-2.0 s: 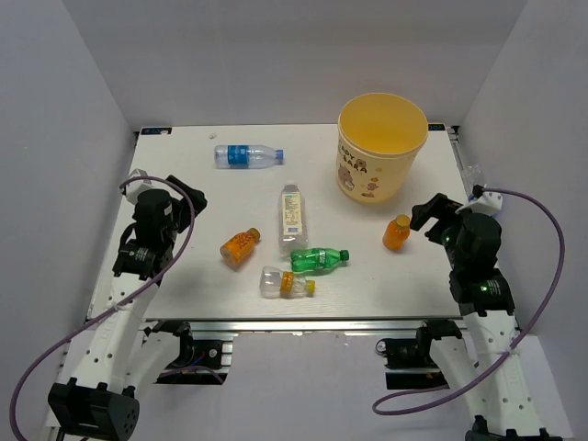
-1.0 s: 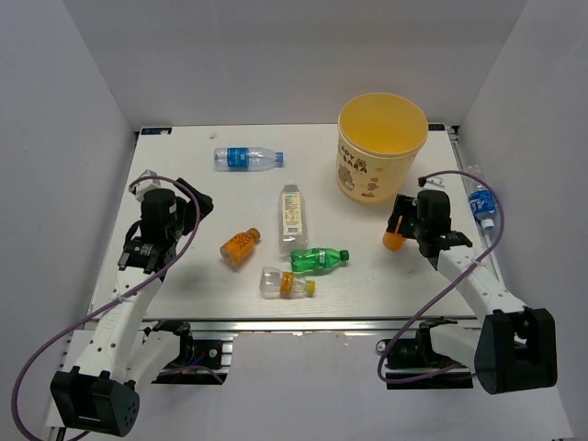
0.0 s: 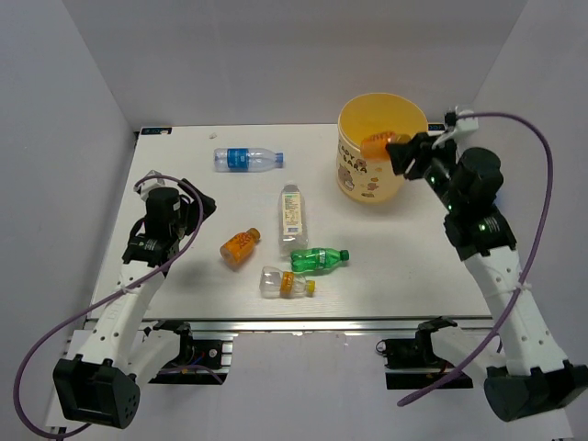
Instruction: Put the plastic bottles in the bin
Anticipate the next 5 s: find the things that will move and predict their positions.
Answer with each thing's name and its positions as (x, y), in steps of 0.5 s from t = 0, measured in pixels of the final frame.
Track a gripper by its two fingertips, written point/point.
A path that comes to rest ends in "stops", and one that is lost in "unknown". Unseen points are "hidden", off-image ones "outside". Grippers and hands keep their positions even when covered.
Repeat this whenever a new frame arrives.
green soda bottle: (318, 259) (318, 259) (318, 259) (318, 261) (317, 264) (317, 262) (318, 256) (337, 180) (391, 106) (378, 148) (379, 149)
robot's left gripper: (190, 219)/(212, 200) (190, 224)/(212, 204) (193, 225)/(215, 206) (193, 231)/(216, 212) (192, 230)/(215, 211) (194, 231)/(216, 212) (193, 231)/(216, 212) (193, 231)/(216, 212) (191, 235)/(214, 215) (192, 238)/(215, 219) (194, 238)/(217, 220)
robot's right gripper: (387, 144)/(403, 142) (370, 126)/(401, 127) (323, 193)/(344, 169) (314, 275)/(325, 251) (316, 273)/(325, 255) (311, 268)/(321, 245) (315, 268)/(323, 252) (332, 175)/(353, 162) (374, 112)/(405, 106) (362, 125)/(395, 115) (297, 238)/(318, 218)

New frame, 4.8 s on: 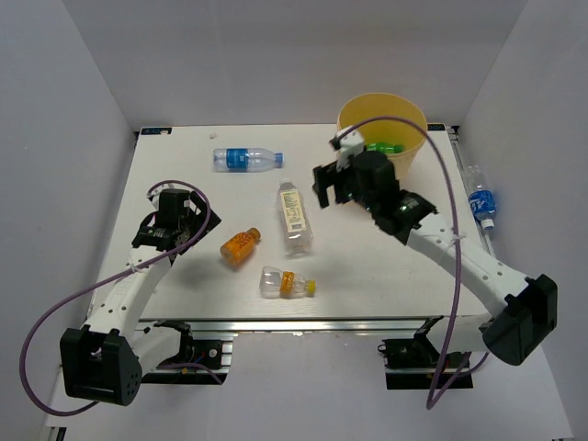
clear bottle with yellow cap: (286, 284) (286, 284) (301, 231) (340, 147) (385, 122) (373, 147) (369, 148) stops
small orange bottle: (240, 246) (240, 246) (240, 246) (240, 246) (240, 246) (240, 246) (241, 247) (246, 250) (271, 153) (328, 106) hidden
robot's left gripper: (194, 238)/(217, 219) (195, 239)/(218, 220) (194, 237)/(217, 218) (200, 235)/(223, 217) (203, 227)/(226, 209) (219, 222)/(246, 213) (225, 233)/(253, 230) (240, 250)/(255, 249) (253, 164)/(274, 160) (330, 100)/(349, 99) (354, 95)/(381, 92)
robot's right gripper: (315, 185)/(343, 172) (286, 294)/(293, 266) (285, 290)/(290, 272) (330, 160)/(350, 148) (376, 117)/(408, 109) (373, 126)/(405, 115) (361, 148)/(389, 133) (362, 150)/(391, 135) (397, 194)/(427, 200) (401, 213)/(430, 222) (396, 218)/(425, 225)

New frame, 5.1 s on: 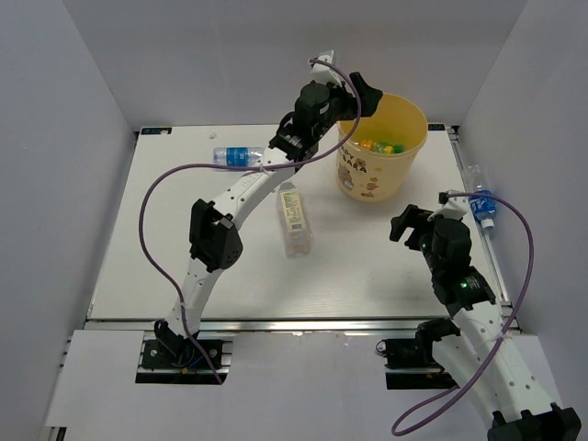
tall clear bottle with cream label: (294, 218) (294, 218) (294, 218) (294, 218) (297, 215) (352, 126) (378, 108) (378, 129) stops
robot's left gripper: (352, 93)/(379, 91) (253, 153)/(284, 145) (193, 243)/(219, 225) (190, 244)/(216, 226) (189, 243)/(214, 224) (190, 243)/(216, 225) (191, 241)/(218, 223) (195, 236)/(221, 219) (203, 227)/(230, 211) (192, 215)/(218, 198) (184, 212)/(209, 193)
robot's right gripper: (393, 219)/(422, 224) (367, 230)/(394, 228) (294, 224)/(321, 215) (279, 219)/(305, 210) (284, 224)/(306, 215) (324, 118)/(354, 112) (363, 110)/(395, 106) (390, 93)/(424, 90) (470, 151)/(503, 152) (464, 183)/(493, 178) (474, 196)/(501, 195)

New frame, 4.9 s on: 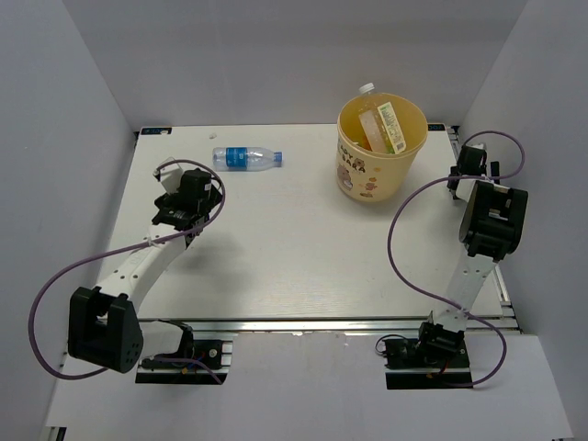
blue-label water bottle with white cap: hidden hidden (420, 85) (373, 111) (365, 137) (367, 142) stops
blue-label water bottle with blue cap: (247, 159) (247, 159) (247, 159) (247, 159) (247, 159) (247, 158) (242, 157) (243, 153) (289, 95) (380, 84) (422, 131)
robot's left gripper: (185, 212)/(209, 193) (185, 207)/(209, 188) (200, 191)/(227, 179) (226, 148)/(254, 153) (239, 131)/(259, 146) (241, 147)/(257, 163) (236, 152)/(253, 167) (238, 152)/(251, 160) (293, 76)/(308, 79) (380, 86)/(393, 97) (398, 102)/(418, 119)
robot's right gripper: (473, 196)/(500, 194) (476, 196)/(496, 196) (443, 100)/(469, 97) (348, 120)/(369, 112) (358, 109)/(389, 101) (384, 131)/(418, 127) (371, 157)/(402, 153) (379, 168)/(411, 167) (420, 198)/(451, 211) (408, 211)/(438, 221) (403, 215)/(432, 224)

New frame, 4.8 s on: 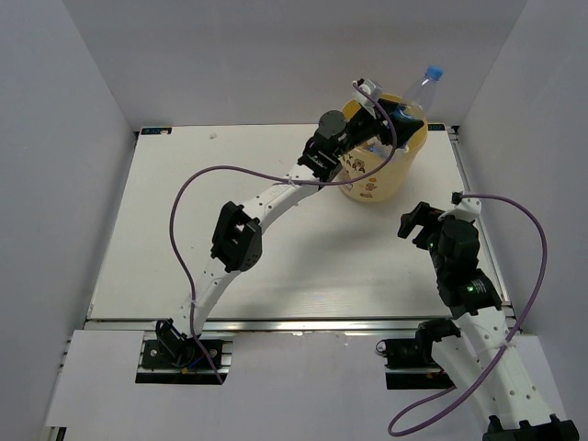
blue-label water bottle with blue cap: (409, 112) (451, 173) (470, 178) (472, 176) (472, 178) (473, 178) (476, 168) (450, 88) (412, 109) (394, 132) (395, 135)
robot's left gripper: (404, 104)/(421, 120) (391, 99)/(412, 116) (363, 81)/(389, 93) (218, 99)/(247, 91) (193, 158)/(217, 143) (194, 170)/(218, 155) (191, 173)/(215, 159) (183, 174)/(208, 158) (169, 180)/(194, 163) (165, 185)/(190, 167) (158, 184)/(182, 164)
robot's right gripper: (404, 215)/(433, 224) (402, 216)/(431, 224) (405, 214)/(435, 224) (462, 178)/(492, 193) (467, 154)/(498, 156) (466, 179)/(489, 177) (478, 172)/(484, 172) (453, 93)/(464, 94) (383, 120)/(391, 125) (386, 115)/(407, 127) (413, 115)/(442, 124)

